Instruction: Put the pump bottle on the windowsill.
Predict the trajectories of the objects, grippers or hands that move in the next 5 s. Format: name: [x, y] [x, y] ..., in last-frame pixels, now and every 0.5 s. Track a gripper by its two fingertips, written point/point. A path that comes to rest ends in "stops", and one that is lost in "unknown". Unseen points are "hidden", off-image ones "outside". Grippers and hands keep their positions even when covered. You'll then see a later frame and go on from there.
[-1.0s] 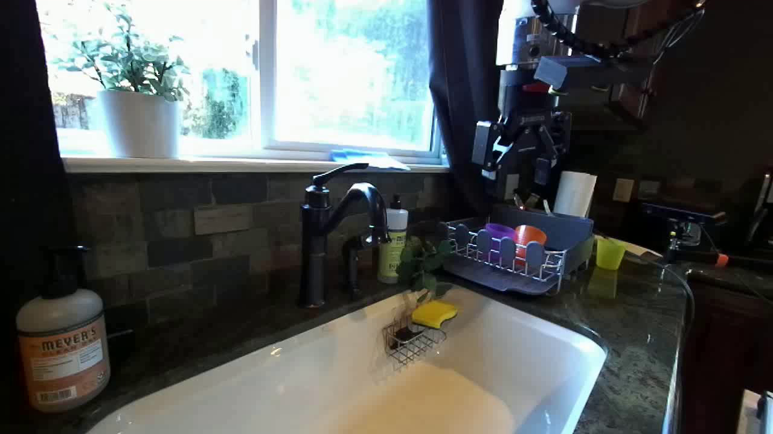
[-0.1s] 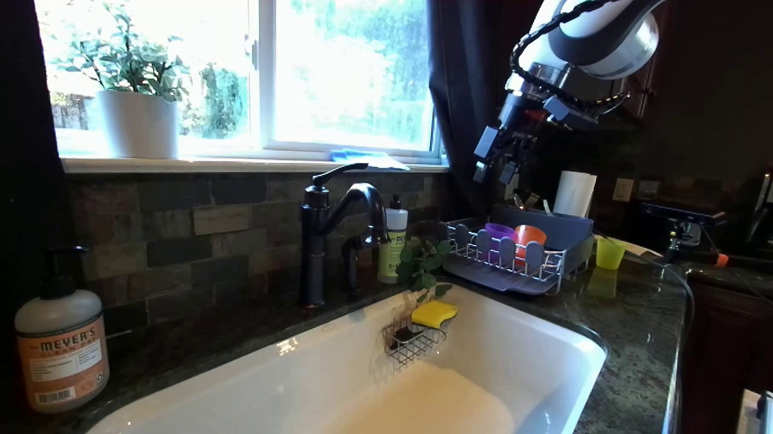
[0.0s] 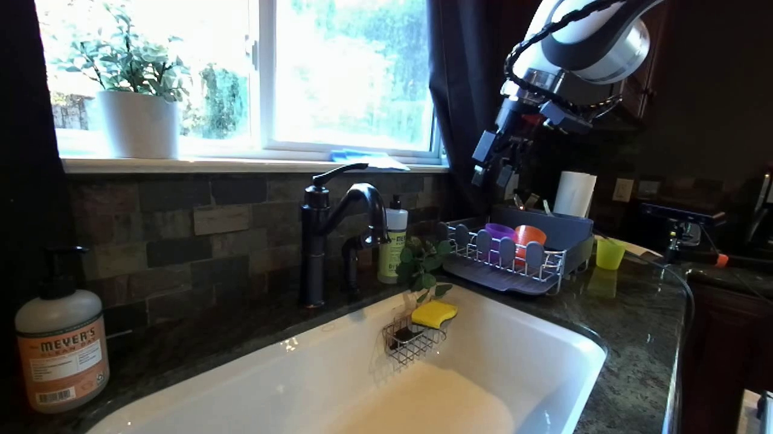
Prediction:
soap bottle with green label: [393, 242] [393, 242] [393, 242] [393, 242] [393, 242] [393, 242] [393, 241] [392, 241] [392, 240] [391, 239] [386, 221]
gripper: [499, 185]/[477, 186] [467, 184]/[442, 187] [444, 174]/[419, 175] [418, 189]/[393, 187] [416, 200]/[393, 200] [413, 203]/[395, 204] [404, 205]/[397, 206] [406, 203]/[392, 205] [408, 201]/[390, 203] [397, 204]/[390, 204] [392, 184]/[384, 184]

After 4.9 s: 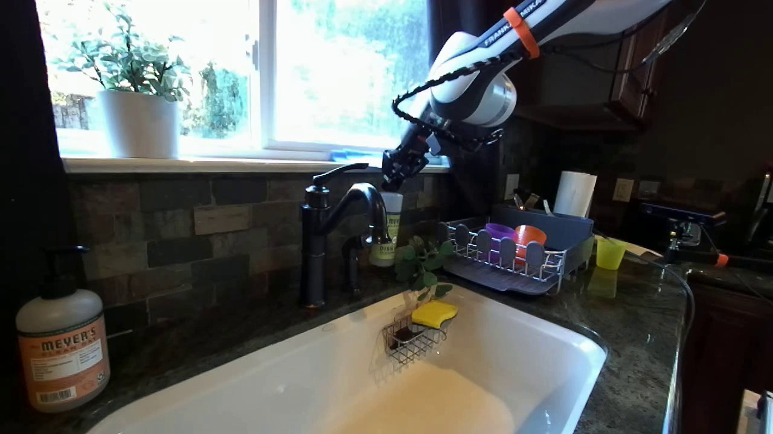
soap bottle with green label: [386, 225] [384, 193] [383, 151] [369, 126] [355, 117] [340, 116] [329, 113] [326, 106] [324, 107] [323, 112] [322, 117]
gripper: [393, 189]/[385, 190] [392, 152]/[383, 151] [391, 109]/[383, 106] [376, 75]/[368, 71] [369, 68]/[361, 64] [348, 64]/[339, 61] [336, 73]/[328, 70] [335, 60]/[326, 57] [334, 72]/[325, 69] [338, 73]/[322, 68] [350, 56]/[320, 46]

